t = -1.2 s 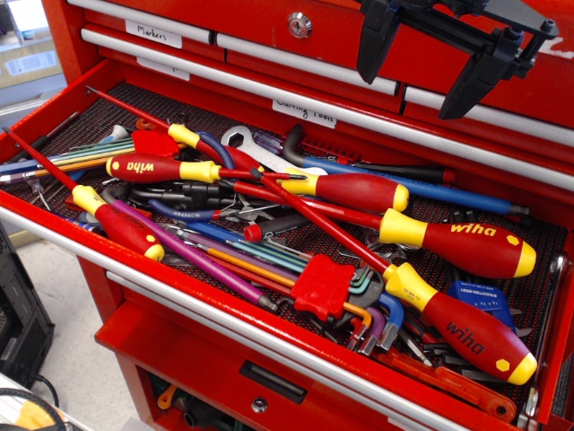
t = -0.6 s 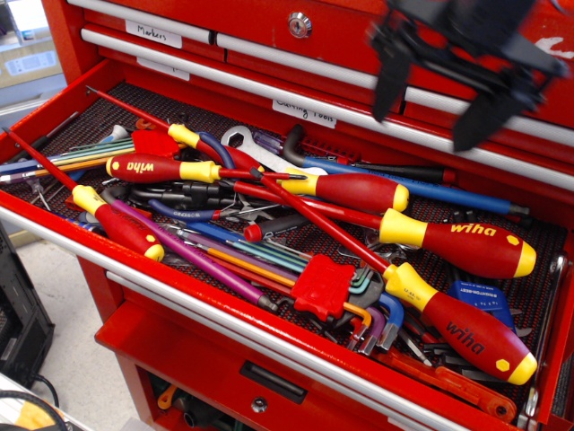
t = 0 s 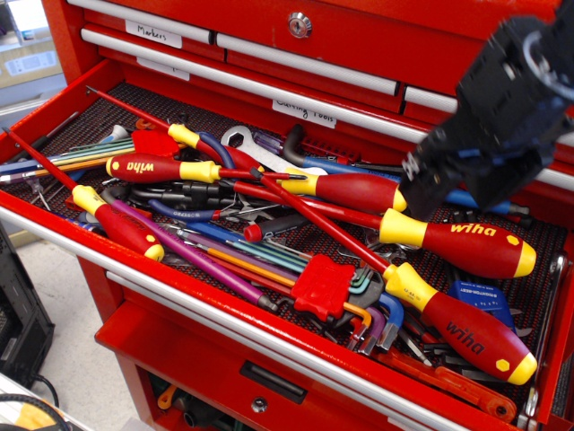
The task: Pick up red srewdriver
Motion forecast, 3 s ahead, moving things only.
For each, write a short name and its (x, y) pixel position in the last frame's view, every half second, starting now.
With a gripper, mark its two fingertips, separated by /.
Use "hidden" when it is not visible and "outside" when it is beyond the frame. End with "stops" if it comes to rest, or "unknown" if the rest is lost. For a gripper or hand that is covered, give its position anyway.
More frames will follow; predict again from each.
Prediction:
large red and yellow screwdriver: (434, 307) (434, 307) (434, 307) (438, 305) (448, 294) (446, 214) (443, 101)
black robot gripper: (419, 220)/(484, 210) (433, 298)/(486, 270) (428, 353)/(472, 314) (425, 337)/(453, 299) (425, 328)/(456, 288) (414, 233)/(444, 199) (403, 110)/(432, 79)

